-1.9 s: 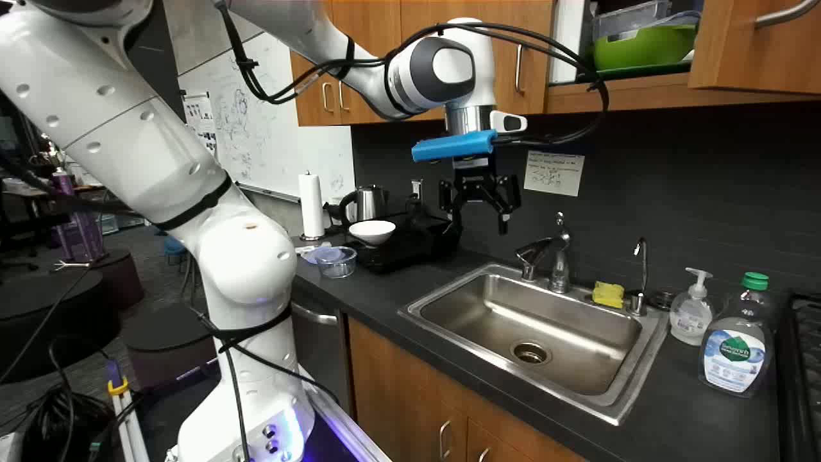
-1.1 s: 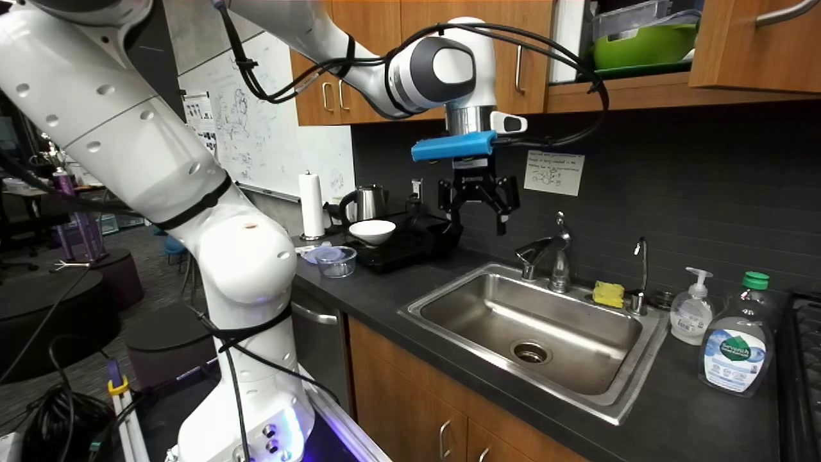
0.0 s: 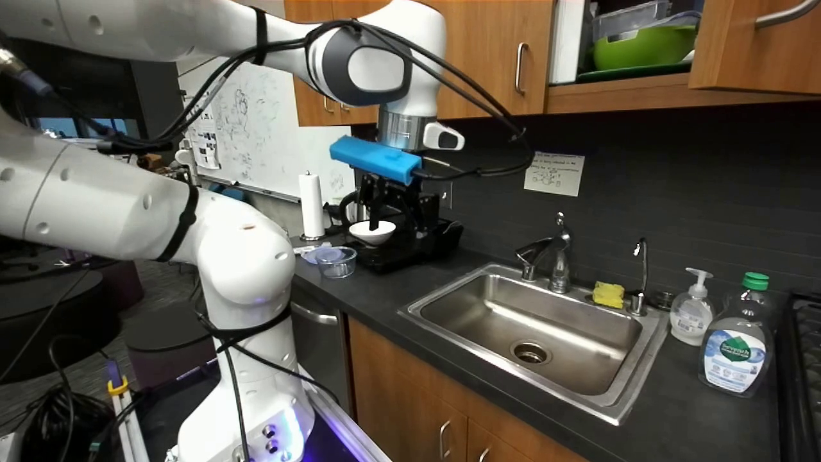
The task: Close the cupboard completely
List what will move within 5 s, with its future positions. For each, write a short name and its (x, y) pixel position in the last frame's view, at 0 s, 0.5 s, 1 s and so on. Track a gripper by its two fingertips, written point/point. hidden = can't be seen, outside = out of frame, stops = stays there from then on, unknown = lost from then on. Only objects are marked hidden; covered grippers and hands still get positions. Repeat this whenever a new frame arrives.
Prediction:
gripper: (413, 247)/(375, 230) (406, 210)/(368, 198) (406, 187)/(368, 174) (421, 135)/(382, 125) (432, 111)/(393, 100) (461, 97)/(425, 91) (510, 109)/(471, 103) (561, 80)/(516, 81) (566, 26)/(519, 48) outside/(566, 23) outside

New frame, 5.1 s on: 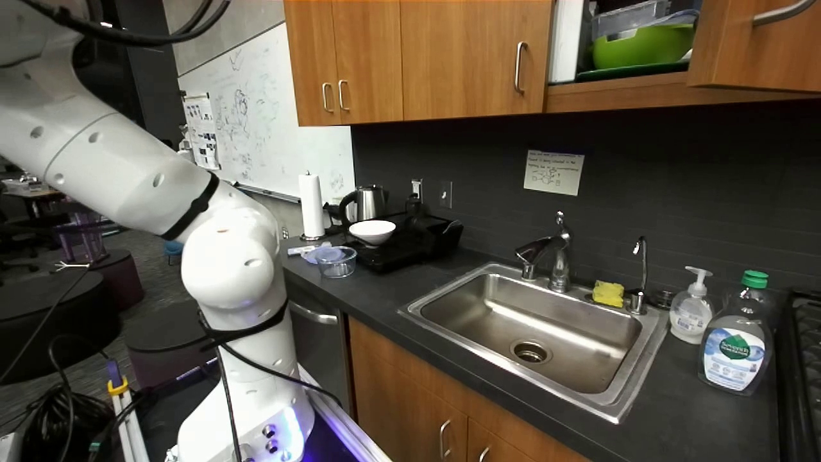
wooden cupboard door with metal handle: (759, 45) (749, 45) (738, 45) (728, 45) (718, 45) (705, 47) (695, 48) (685, 48) stops
gripper: outside outside (725, 9)/(682, 23) (690, 26)/(663, 32) (670, 30)/(646, 36) (600, 48)/(585, 53) (567, 58)/(557, 61) (568, 57)/(551, 64) (568, 57)/(549, 64) (566, 64)/(540, 73) (548, 56)/(515, 68)

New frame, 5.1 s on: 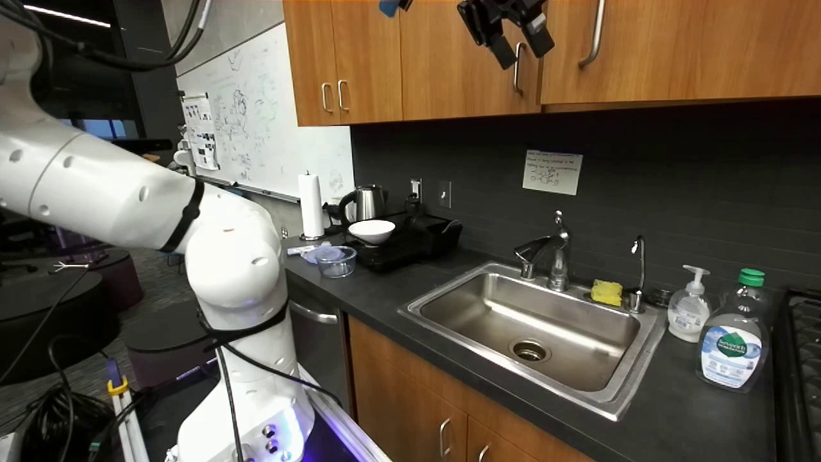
gripper: (546, 54)/(512, 66) (559, 12)/(521, 27) outside/(579, 11) (643, 38)/(592, 51) (626, 72)/(576, 81) (623, 79)/(572, 88) stops

